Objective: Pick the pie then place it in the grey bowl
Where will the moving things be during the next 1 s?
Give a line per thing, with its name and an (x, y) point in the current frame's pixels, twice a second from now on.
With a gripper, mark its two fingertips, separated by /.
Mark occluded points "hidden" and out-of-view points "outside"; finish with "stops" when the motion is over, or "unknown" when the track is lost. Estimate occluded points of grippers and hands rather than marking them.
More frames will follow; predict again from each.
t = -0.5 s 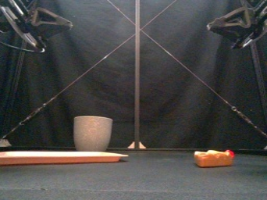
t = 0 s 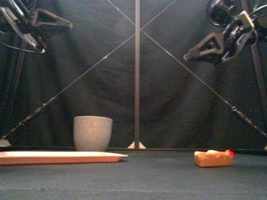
right gripper: (184, 57)/(185, 59) (171, 69)/(170, 82) (187, 109)/(179, 113)

